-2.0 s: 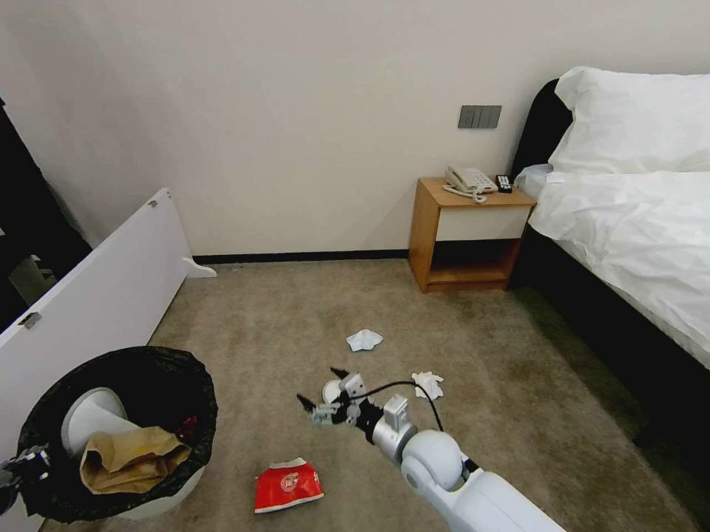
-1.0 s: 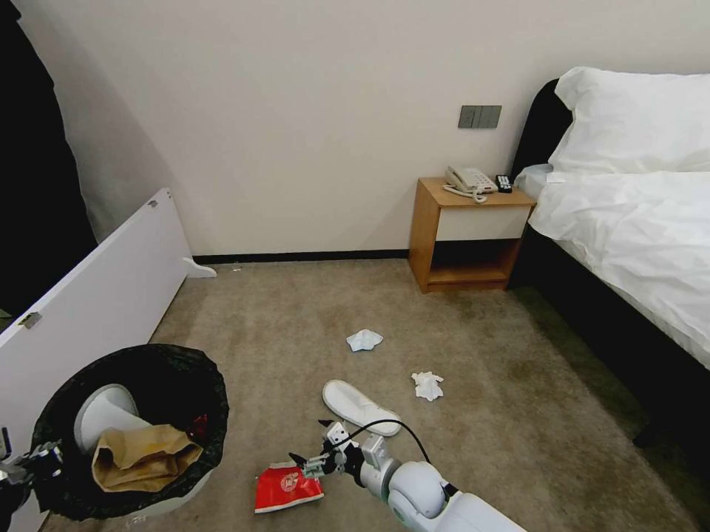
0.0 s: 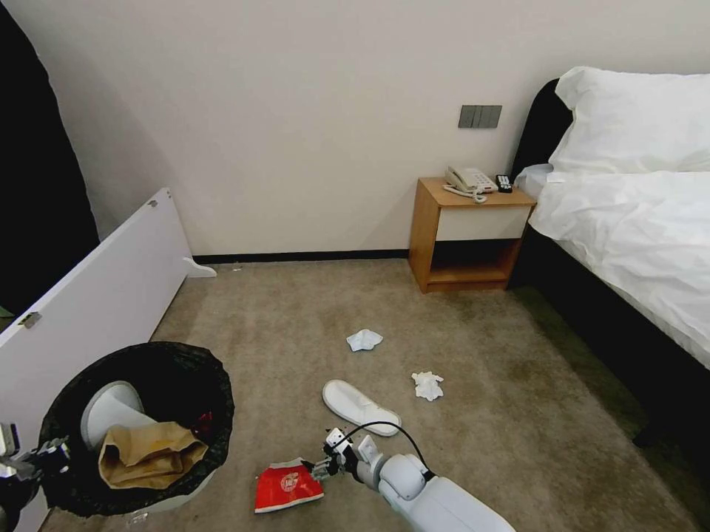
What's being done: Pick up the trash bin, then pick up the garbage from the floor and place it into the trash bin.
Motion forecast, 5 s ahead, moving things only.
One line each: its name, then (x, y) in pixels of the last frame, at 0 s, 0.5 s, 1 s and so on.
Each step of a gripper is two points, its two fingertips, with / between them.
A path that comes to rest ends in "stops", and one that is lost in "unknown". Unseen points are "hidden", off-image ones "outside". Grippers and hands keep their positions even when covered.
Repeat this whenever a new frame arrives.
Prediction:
trash bin with black liner: (138, 429) (140, 429) (141, 429) (141, 429) (141, 428) (142, 428) (149, 429) (178, 433) (207, 437) (226, 440) (221, 437)
red paper bag: (288, 487) (288, 487) (288, 487) (288, 487) (288, 487) (288, 481) (287, 456) (281, 383) (275, 310) (221, 284) (170, 357)
robot's left gripper: (65, 436)/(68, 434) (68, 434)/(71, 433) (69, 435)/(72, 433) (69, 435)/(71, 433) (69, 435)/(72, 433) (69, 434)/(71, 433) (75, 434)/(77, 433) (118, 425)/(120, 424) (148, 423)/(150, 423) (168, 428)/(169, 428) (162, 426)/(164, 426)
robot's right gripper: (329, 433)/(304, 464) (322, 435)/(297, 465) (309, 442)/(283, 474) (306, 451)/(281, 482) (305, 461)/(289, 480) (300, 473)/(299, 474) (307, 449)/(307, 450) (337, 365)/(337, 365) (348, 282)/(348, 282) (259, 276)/(259, 276) (198, 350)/(198, 350)

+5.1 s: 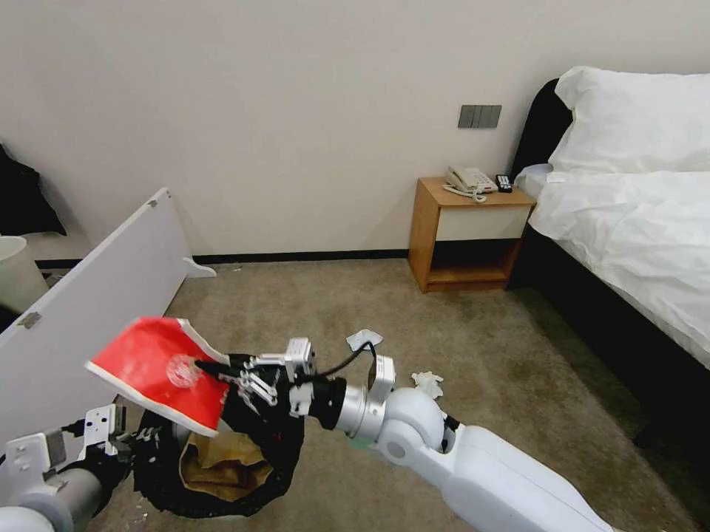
trash bin with black liner: (220, 436) (220, 436) (223, 437) (225, 437) (221, 433) (208, 427) (195, 434) (194, 449) (196, 443) stops
red paper bag: (164, 372) (211, 399) (239, 412) (264, 422) (260, 417) (245, 410) (232, 417) (230, 433) (233, 425) stops
white slipper: (361, 408) (361, 408) (361, 408) (361, 408) (361, 408) (361, 408) (361, 408) (360, 411) (360, 420) (360, 432) (361, 446)
crumpled white tissue: (427, 386) (427, 386) (427, 386) (427, 386) (427, 386) (427, 386) (427, 386) (428, 389) (429, 396) (431, 406) (434, 418)
robot's left gripper: (161, 425)/(163, 425) (160, 425)/(162, 424) (163, 425)/(165, 424) (167, 425)/(169, 424) (164, 424)/(166, 424) (148, 426)/(150, 425) (129, 430)/(131, 430) (131, 442)/(133, 441) (133, 439)/(135, 438) stops
robot's right gripper: (201, 362)/(201, 362) (241, 390)/(240, 391) (241, 383)/(235, 393) (249, 377)/(226, 418) (273, 333)/(243, 383) (420, 298)/(383, 317) (522, 392)/(474, 400) (549, 422)/(496, 426) (542, 420)/(490, 426) stops

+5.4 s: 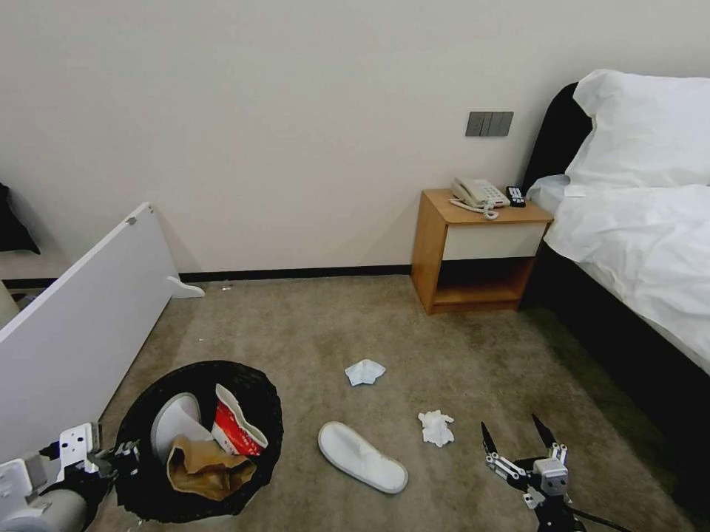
white slipper: (362, 458) (362, 479) (363, 492) (363, 492) (363, 492) (363, 492) (363, 492) (363, 492) (363, 492) (364, 490) (377, 431)
crumpled white tissue: (436, 428) (441, 447) (444, 458) stops
robot's right gripper: (535, 421)/(484, 428) (533, 421)/(483, 428) (523, 436)/(474, 442) (474, 454)/(433, 469) (418, 464)/(384, 493) (383, 465)/(351, 492) (374, 465)/(342, 490) (369, 472)/(337, 496) (373, 479)/(351, 495) (363, 479)/(358, 484) (363, 476)/(362, 476)

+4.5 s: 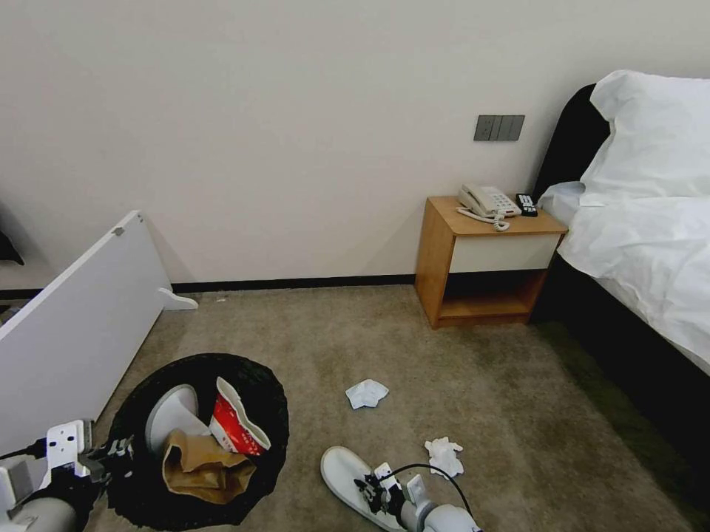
trash bin with black liner: (200, 441) (211, 444) (222, 447) (231, 449) stops
red paper bag: (237, 419) (248, 424) (258, 430) (267, 435) (269, 440) (272, 444) (274, 442) (277, 436) (276, 431) stops
white slipper: (364, 490) (377, 431) (389, 373) (384, 328) (306, 338) (229, 347) (209, 363) (227, 382) (231, 397) (232, 418) (232, 424)
robot's left gripper: (130, 432)/(132, 432) (131, 433)/(133, 433) (150, 437)/(152, 437) (176, 437)/(178, 436) (177, 447)/(179, 447) (177, 443)/(179, 443) (181, 438)/(183, 438) (179, 432)/(181, 432) (180, 427)/(182, 427) stops
robot's right gripper: (363, 479)/(358, 484) (363, 476)/(362, 476) (385, 404)/(384, 404) (400, 300)/(400, 300) (316, 297)/(316, 298) (231, 340)/(231, 340) (207, 387)/(207, 388) (235, 382)/(235, 382) (237, 395)/(237, 395) (236, 416)/(236, 416) (243, 416)/(237, 422)

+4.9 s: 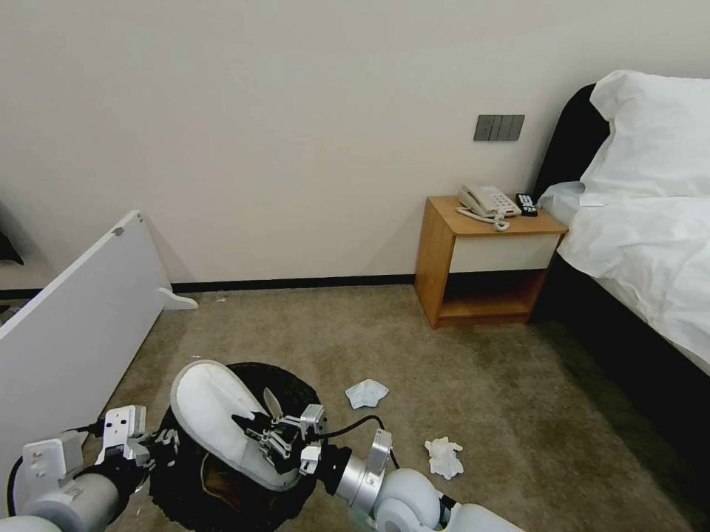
trash bin with black liner: (236, 449) (236, 446) (236, 443) (234, 436) (232, 431) (234, 432) stops
red paper bag: (274, 430) (274, 427) (273, 424) (269, 416) (266, 412) (268, 412) stops
white slipper: (232, 424) (232, 422) (232, 420) (228, 415) (225, 410) (227, 411) stops
robot's right gripper: (242, 420)/(239, 422) (256, 403)/(235, 429) (278, 396)/(246, 448) (394, 302)/(357, 320) (486, 339)/(443, 342) (489, 383)/(449, 383) (486, 414)/(448, 413) (482, 434)/(445, 434) (465, 448)/(429, 452) (469, 454)/(433, 459) (456, 456)/(438, 458)

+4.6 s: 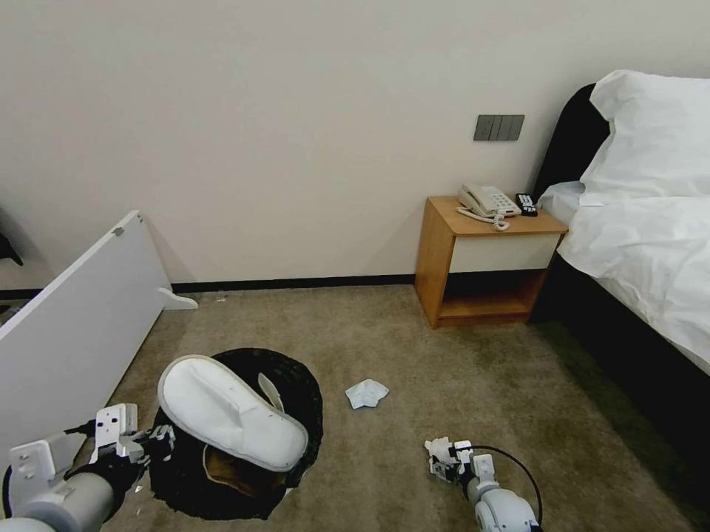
white slipper: (231, 412) (231, 413) (232, 413) (234, 416) (237, 421) (239, 423) (240, 425) (240, 426) (237, 426) (234, 425) (230, 424)
crumpled white tissue: (443, 458) (444, 450) (445, 443) (413, 391) (359, 308) (317, 349) (274, 390) (248, 414) stops
robot's right gripper: (468, 455)/(434, 459) (454, 456)/(440, 458) (450, 456)/(449, 456) (451, 383)/(451, 383) (370, 310)/(370, 310) (269, 351)/(269, 351) (245, 406)/(245, 406) (257, 416)/(254, 419) (262, 397)/(238, 424) (282, 379)/(244, 424) (303, 364)/(265, 410)

